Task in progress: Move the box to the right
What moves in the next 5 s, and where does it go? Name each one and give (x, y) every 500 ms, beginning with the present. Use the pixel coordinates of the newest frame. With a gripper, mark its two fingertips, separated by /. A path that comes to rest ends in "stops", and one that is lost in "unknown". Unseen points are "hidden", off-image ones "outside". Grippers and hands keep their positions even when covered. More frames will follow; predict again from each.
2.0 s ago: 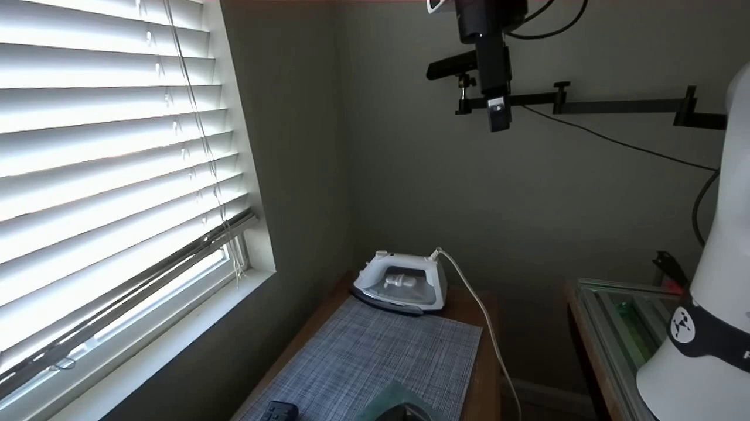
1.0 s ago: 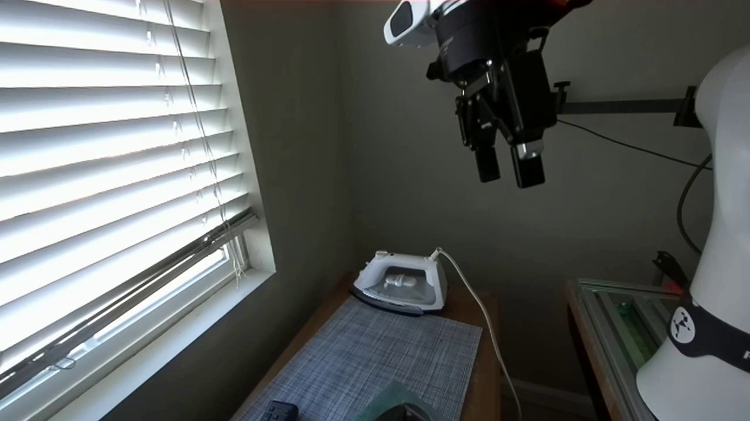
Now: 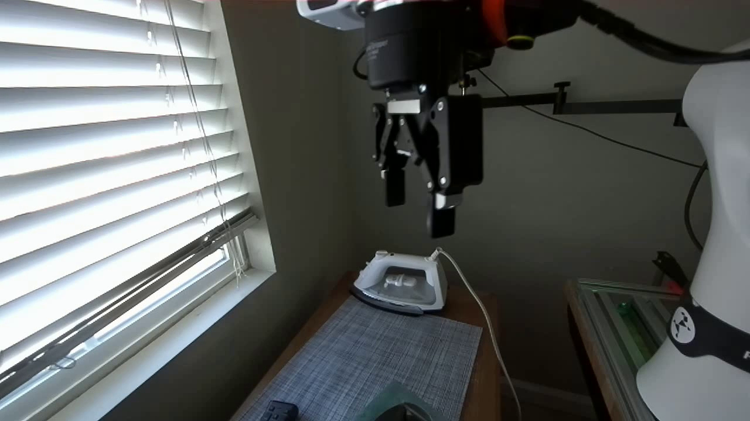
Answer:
teal tissue box: (398, 416) (398, 416) (398, 416) (398, 416) (398, 416) (398, 416) (398, 416) (387, 409) (368, 402) (349, 338) (341, 290)
gripper: (393, 205)/(434, 233) (357, 301)/(410, 345) (381, 329)/(434, 369) (332, 342)/(378, 389) (352, 380)/outside (363, 410)/outside outside (365, 414)/(367, 417) (354, 391)/(356, 393) (331, 306)/(331, 308) (348, 237)/(348, 239)

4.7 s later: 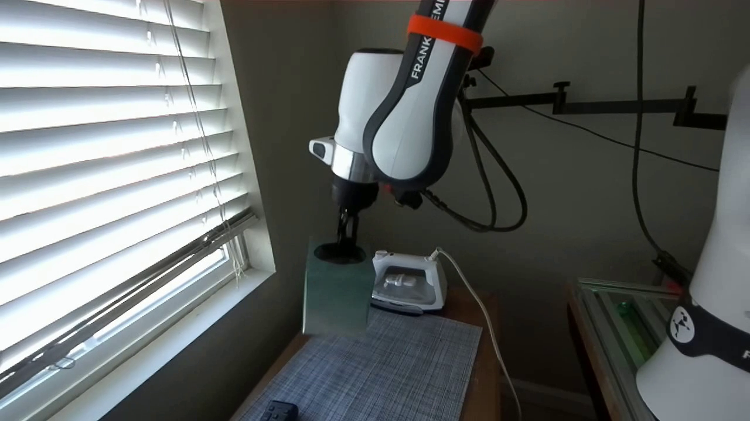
teal tissue box: (339, 289) (342, 291) (346, 294) (344, 289) (339, 280) (340, 288) (328, 296) (334, 282) (339, 290) (341, 301) (346, 303)
gripper: (340, 253)/(340, 255) (350, 239)/(350, 241) (363, 248)/(362, 249) (352, 270)/(351, 272) (355, 246)/(354, 247) (358, 260)/(356, 262) (346, 272)/(344, 274) (351, 254)/(349, 255) (355, 263)/(354, 264) (358, 272)/(356, 274) (361, 266)/(349, 280)

